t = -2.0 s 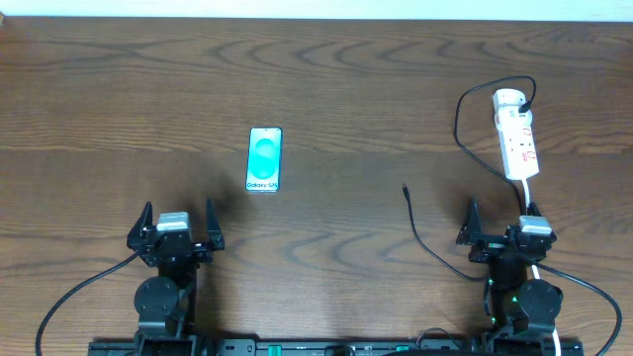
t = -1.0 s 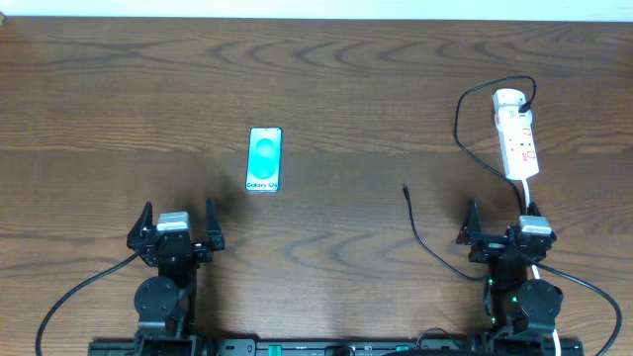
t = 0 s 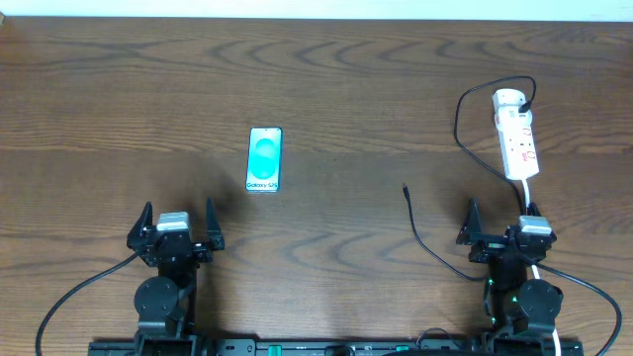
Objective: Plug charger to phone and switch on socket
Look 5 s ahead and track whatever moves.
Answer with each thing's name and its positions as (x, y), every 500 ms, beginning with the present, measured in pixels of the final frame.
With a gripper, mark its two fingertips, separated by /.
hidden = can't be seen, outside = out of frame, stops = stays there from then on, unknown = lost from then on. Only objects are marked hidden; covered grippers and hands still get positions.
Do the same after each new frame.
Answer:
robot's left gripper: (150, 206)/(206, 202) (158, 204)/(214, 203) (157, 200)/(214, 201) (154, 150)/(215, 151) (183, 138)/(237, 137) (197, 143)/(246, 136) (213, 137)/(261, 133) (213, 132)/(262, 129) (218, 129)/(265, 126) (222, 146)/(267, 143) (234, 157)/(278, 160)

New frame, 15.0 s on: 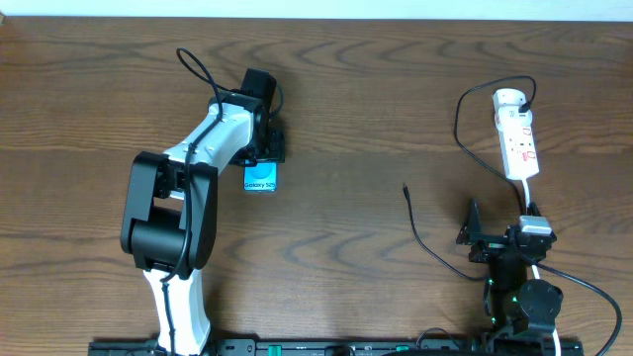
smartphone with blue screen: (260, 159) (260, 158) (261, 159) (264, 158) (262, 148) (260, 134) (262, 132) (250, 130) (260, 135) (279, 130) (268, 133)
robot's left gripper: (247, 159)/(276, 158) (247, 158)/(276, 157) (247, 158)/(276, 157) (251, 161)/(280, 159) (248, 143)/(279, 139) (245, 132)/(276, 115) (253, 136)/(274, 109) (251, 148)/(263, 114) (264, 153)/(270, 118) (279, 148)/(282, 110) (266, 149)/(272, 113)

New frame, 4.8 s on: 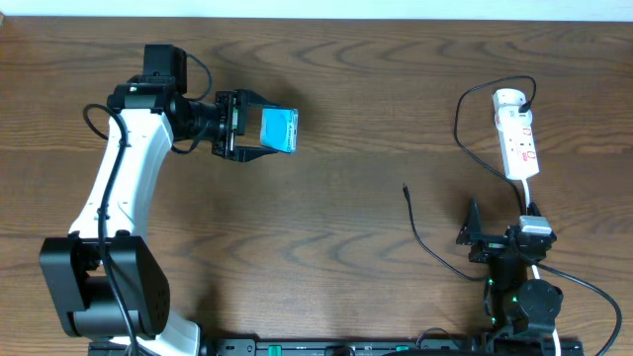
smartphone with blue screen: (278, 130) (252, 139) (244, 149) (238, 154) (236, 154) (236, 154) (237, 154) (239, 156) (246, 156) (257, 155) (261, 157)
robot's left gripper: (276, 147)/(279, 110) (247, 155)/(257, 121) (236, 168)/(252, 138) (224, 170)/(242, 140) (224, 168)/(241, 139) (224, 168)/(241, 139) (224, 168)/(241, 139) (224, 170)/(240, 140) (240, 172)/(253, 140) (250, 172)/(262, 140) (253, 172)/(265, 140)
robot's right gripper: (473, 200)/(527, 204) (473, 200)/(527, 204) (473, 200)/(527, 204) (473, 200)/(527, 204) (461, 201)/(513, 200) (447, 166)/(495, 163) (398, 135)/(426, 135) (345, 149)/(370, 150) (336, 148)/(363, 155) (330, 139)/(350, 149) (314, 142)/(331, 151)

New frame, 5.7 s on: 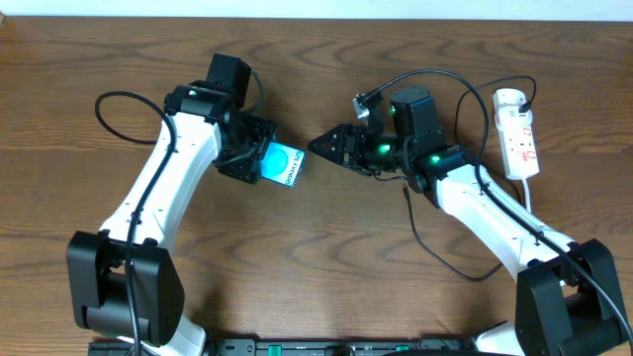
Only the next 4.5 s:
smartphone with blue screen: (267, 159) (270, 159) (278, 160) (282, 161) (286, 162) (289, 162) (291, 161) (296, 161) stops
robot's left gripper: (259, 175)/(271, 143) (261, 175)/(273, 143) (272, 177)/(284, 145) (278, 177)/(288, 145) (285, 180)/(293, 147) (287, 180)/(294, 147) (289, 179)/(295, 145) (293, 179)/(300, 146) stops
robot's right gripper: (309, 146)/(327, 155) (303, 151)/(321, 158) (304, 151)/(323, 159) (302, 154)/(321, 161) (303, 154)/(320, 160) (301, 157)/(317, 162) stops

